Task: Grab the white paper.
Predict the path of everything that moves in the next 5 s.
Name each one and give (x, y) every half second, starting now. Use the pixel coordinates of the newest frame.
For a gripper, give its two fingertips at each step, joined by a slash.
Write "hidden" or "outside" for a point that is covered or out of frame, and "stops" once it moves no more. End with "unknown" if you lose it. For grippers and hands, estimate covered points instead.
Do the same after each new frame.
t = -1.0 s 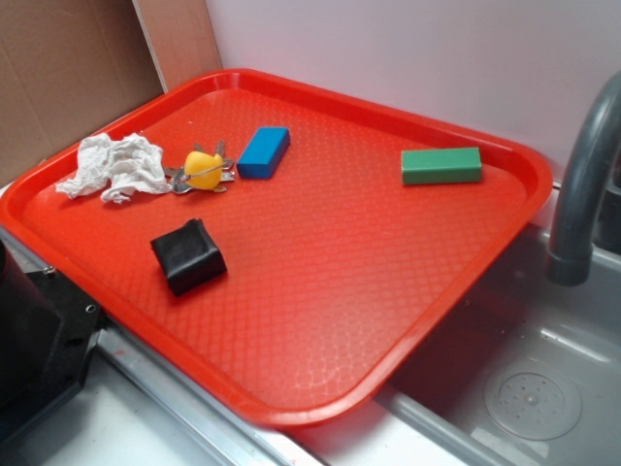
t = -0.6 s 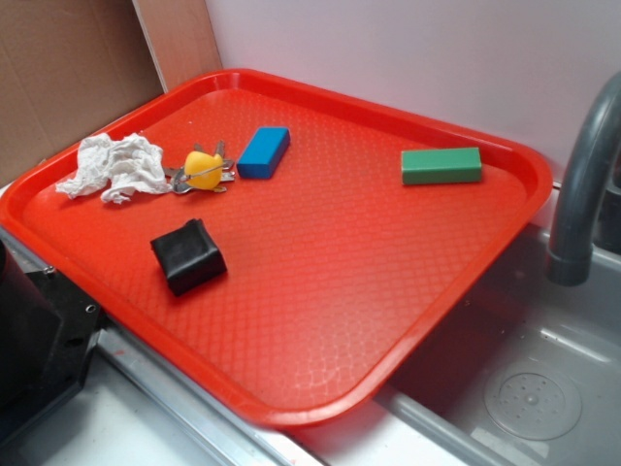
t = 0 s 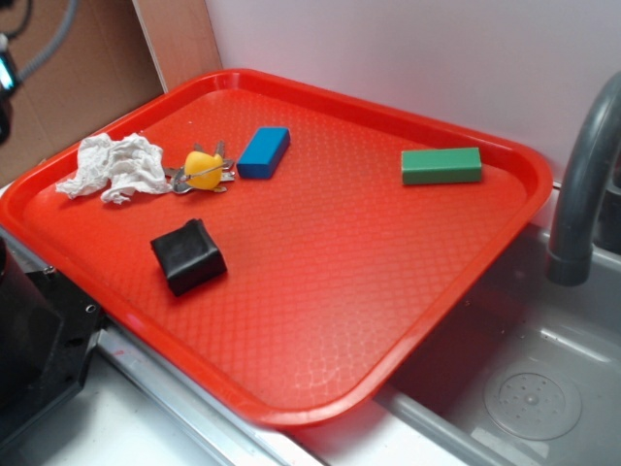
crumpled white paper: (115, 169) (115, 169) (115, 169) (115, 171) (115, 172) (115, 173) (115, 173) (115, 174) (115, 176) (105, 162) (100, 153)
robot's right gripper: (8, 96)/(8, 130) (71, 129)/(65, 164) (89, 142)/(83, 179) (105, 175)/(103, 196) (69, 100)/(71, 111) (67, 28)/(70, 39) (83, 88)/(85, 121) (124, 149)/(124, 185) (129, 179)/(128, 210) (124, 186)/(124, 200) (97, 96)/(102, 103)

